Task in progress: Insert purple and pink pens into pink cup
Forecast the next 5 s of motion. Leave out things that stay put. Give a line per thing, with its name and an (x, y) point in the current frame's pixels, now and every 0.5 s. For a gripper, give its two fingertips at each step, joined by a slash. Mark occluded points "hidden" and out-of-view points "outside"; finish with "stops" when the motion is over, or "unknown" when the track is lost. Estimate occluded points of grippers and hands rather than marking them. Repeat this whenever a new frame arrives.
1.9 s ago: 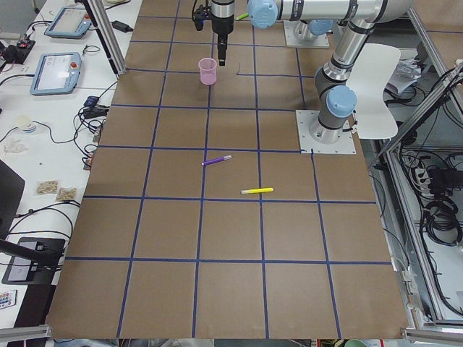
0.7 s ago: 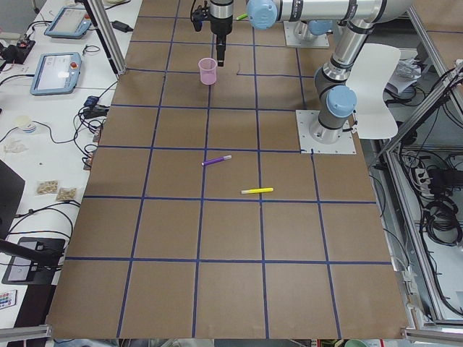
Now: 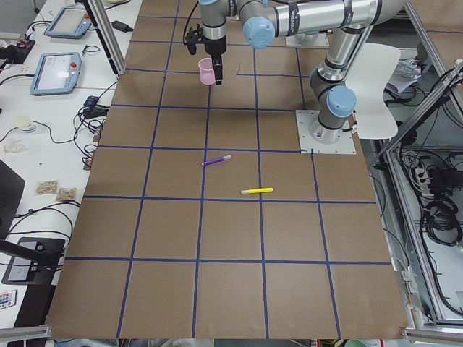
purple pen: (216, 160) (216, 160) (216, 160) (216, 160) (216, 160) (216, 160) (216, 160) (215, 159) (214, 158) (206, 148) (199, 139)
pink pen: hidden hidden (224, 9) (224, 9) (224, 9) (224, 9) hidden hidden hidden hidden (202, 25)
left gripper: (218, 85)/(218, 80) (212, 111)/(211, 106) (205, 138)/(204, 133) (203, 156)/(201, 151) (204, 165)/(202, 159) (206, 169)/(203, 161) (205, 168)/(202, 162) (202, 166)/(201, 161) (200, 164)/(200, 160) (192, 153)/(191, 149) (184, 142)/(184, 138)
right gripper: outside outside outside outside (217, 3)/(229, 5) (219, 6)/(226, 7) outside outside outside outside (201, 16)/(207, 17)

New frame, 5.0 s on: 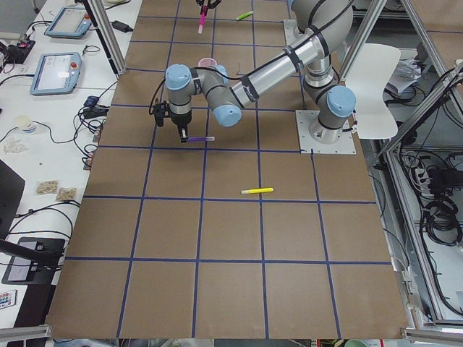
purple pen: (199, 140) (196, 136) (193, 131) (190, 126) (188, 120) (187, 106) (186, 86) (185, 66) (191, 63) (199, 63) (204, 64)
pink pen: (202, 22) (206, 47) (208, 56) (209, 61) hidden hidden hidden (208, 69) stops
left gripper: (184, 142)/(184, 139) (182, 138)/(182, 134) (179, 133)/(179, 129) (176, 128)/(177, 124) (174, 122)/(175, 118) (173, 107)/(173, 103) (172, 85)/(173, 82) (172, 64)/(173, 60) (178, 61)/(180, 57) (186, 61)/(187, 58) (191, 62)/(193, 58)
right gripper: (201, 14)/(206, 14) (205, 40)/(210, 41) (207, 48)/(212, 49) (207, 54)/(213, 54) (207, 57)/(215, 58) outside outside outside outside outside outside

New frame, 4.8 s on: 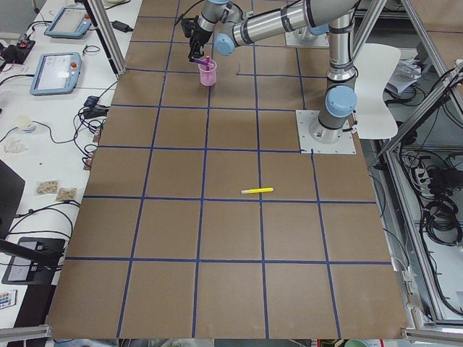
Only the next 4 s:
purple pen: (203, 63) (204, 65) (206, 66) (207, 69) stops
left gripper: (191, 61)/(192, 58) (192, 63)/(194, 59) (193, 64)/(195, 60) (195, 65)/(193, 56) (196, 67)/(192, 54) (197, 69)/(195, 60) (200, 70)/(201, 64) (214, 68)/(214, 63) (221, 66)/(221, 61)

